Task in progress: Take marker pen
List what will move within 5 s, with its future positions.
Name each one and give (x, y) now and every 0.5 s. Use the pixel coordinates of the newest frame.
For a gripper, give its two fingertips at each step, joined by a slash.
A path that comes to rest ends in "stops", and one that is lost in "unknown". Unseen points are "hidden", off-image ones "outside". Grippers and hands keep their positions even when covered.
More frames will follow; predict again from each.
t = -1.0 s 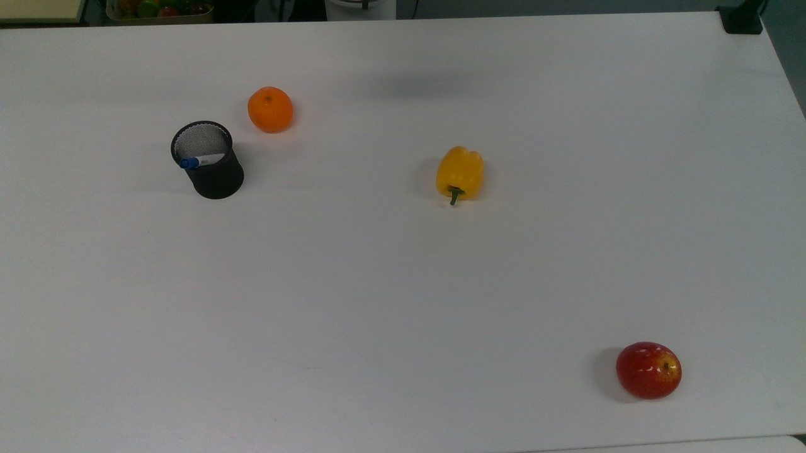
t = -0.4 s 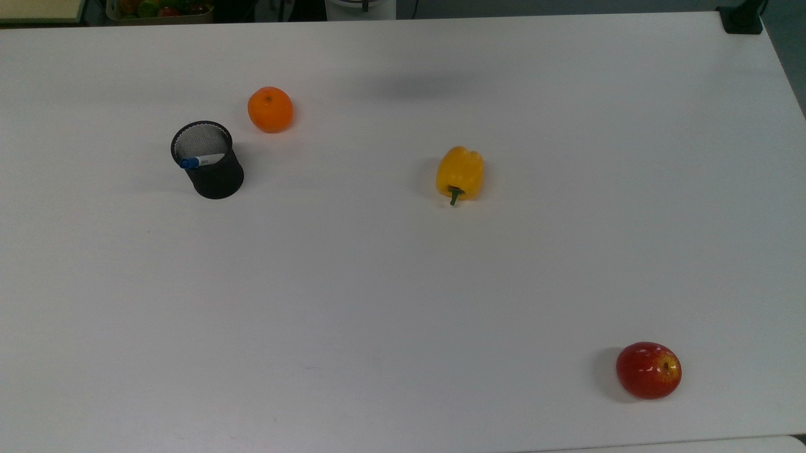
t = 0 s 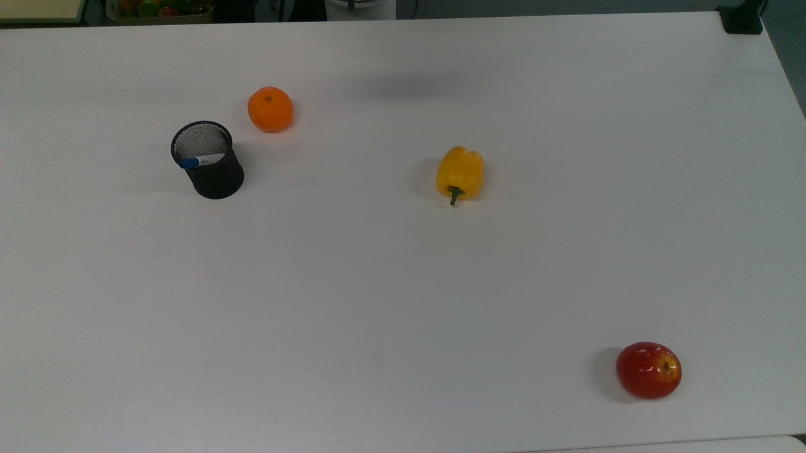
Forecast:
white marker pen with blue cap: (205, 160) (205, 160) (205, 160) (205, 160) (205, 160) (204, 160) (201, 160) (195, 160) (164, 127) (250, 127) (365, 124)
gripper: outside/(348, 6) (208, 2)/(276, 11) (147, 58)/(212, 71) (147, 128)/(207, 141) (154, 155)/(207, 166) (173, 165)/(200, 171) (183, 168)/(193, 170) (176, 166)/(187, 168) (142, 125)/(155, 128) (225, 124)/(238, 126) (361, 130)/(372, 131)

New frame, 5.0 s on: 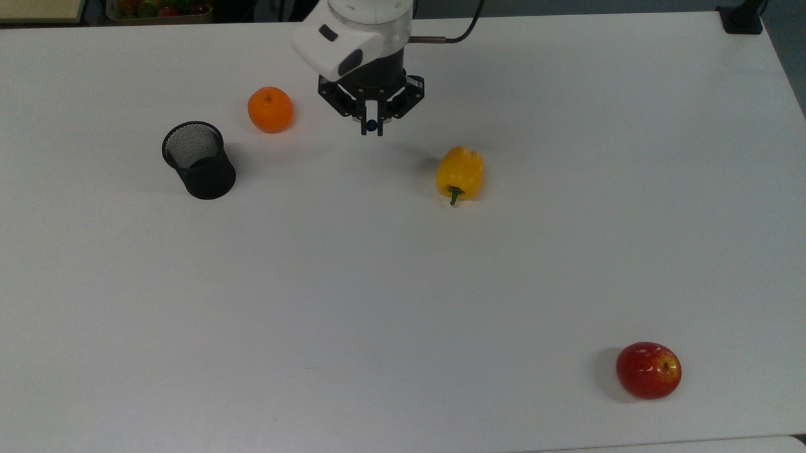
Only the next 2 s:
white marker pen with blue cap: (371, 123) (389, 141) (389, 146) (393, 174) (394, 176)
gripper: (365, 130)/(377, 131) (386, 146)/(397, 146) (386, 152)/(398, 152) (365, 148)/(419, 148) (349, 127)/(411, 129)

